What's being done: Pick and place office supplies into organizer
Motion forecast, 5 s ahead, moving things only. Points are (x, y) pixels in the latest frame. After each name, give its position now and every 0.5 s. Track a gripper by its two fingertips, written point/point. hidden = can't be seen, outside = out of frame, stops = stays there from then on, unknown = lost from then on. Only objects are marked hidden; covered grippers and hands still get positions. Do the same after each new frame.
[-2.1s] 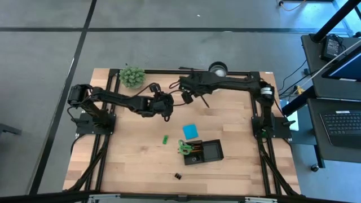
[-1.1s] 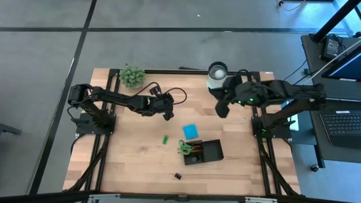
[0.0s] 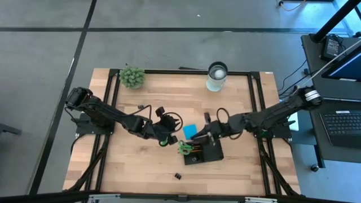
black pen: (200, 136) (198, 138) (196, 140) (194, 141) (193, 143) stops
robot's left gripper: (179, 120)/(180, 122) (179, 122)/(180, 124) (179, 123)/(180, 125) (179, 122)/(180, 124) (179, 122)/(180, 124) (179, 122)/(180, 124) (173, 136)/(175, 140) (165, 135)/(168, 139) (168, 135)/(171, 138) (160, 132)/(164, 135) (162, 128)/(166, 131)
robot's right gripper: (194, 139)/(193, 137) (187, 147)/(186, 145) (188, 144)/(188, 142) (188, 145)/(187, 143) (187, 146)/(187, 144) (188, 147)/(186, 140) (198, 134)/(197, 126) (200, 128)/(199, 120) stops

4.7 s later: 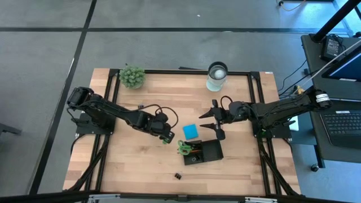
green eraser: (165, 139) (165, 139) hidden hidden hidden hidden hidden hidden hidden (177, 144) (185, 147)
robot's left gripper: (164, 130)/(168, 133) (165, 131)/(169, 134) (163, 135)/(167, 138) (164, 138)/(168, 141) (162, 137)/(166, 140) (163, 137)/(167, 141) (163, 137)/(166, 140) (164, 139)/(165, 139) (161, 139)/(162, 139) (173, 139)/(173, 140) (194, 155)/(194, 155)

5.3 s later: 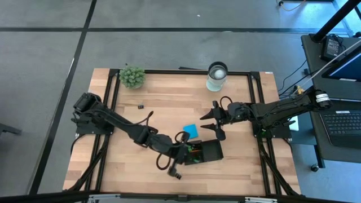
green eraser: (190, 149) (187, 159) (184, 169) (184, 170) (186, 167) (188, 163) (190, 161) stops
robot's left gripper: (197, 161)/(197, 161) (192, 168)/(191, 169) (189, 174)/(189, 175) (185, 172)/(185, 173) (188, 172)/(188, 173) (189, 165)/(189, 166) (192, 161)/(192, 162) (191, 159)/(191, 161) (191, 158)/(191, 161) (190, 159)/(190, 162) (186, 166)/(186, 170)

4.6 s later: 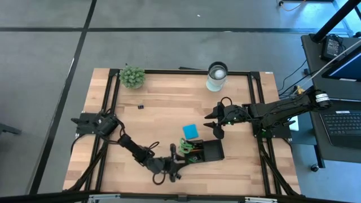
black binder clip: (178, 176) (178, 176) (178, 176) (178, 176) (178, 176) (178, 176) (178, 176) (180, 175) (185, 171) (190, 162) (190, 161)
robot's left gripper: (189, 160)/(189, 164) (184, 168)/(184, 172) (182, 171)/(182, 175) (182, 173)/(182, 179) (179, 174)/(179, 180) (181, 171)/(181, 176) (181, 174)/(180, 177) (182, 175)/(182, 175) (186, 172)/(186, 172) (190, 162)/(190, 162) (191, 160)/(191, 160)

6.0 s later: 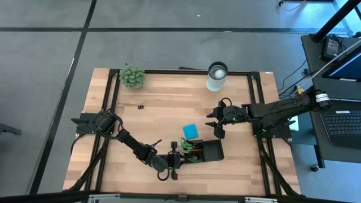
robot's left gripper: (190, 158)/(190, 160) (188, 159)/(188, 163) (180, 151)/(180, 154) (161, 133)/(162, 136) (146, 115)/(149, 117) (137, 103)/(140, 105) stops

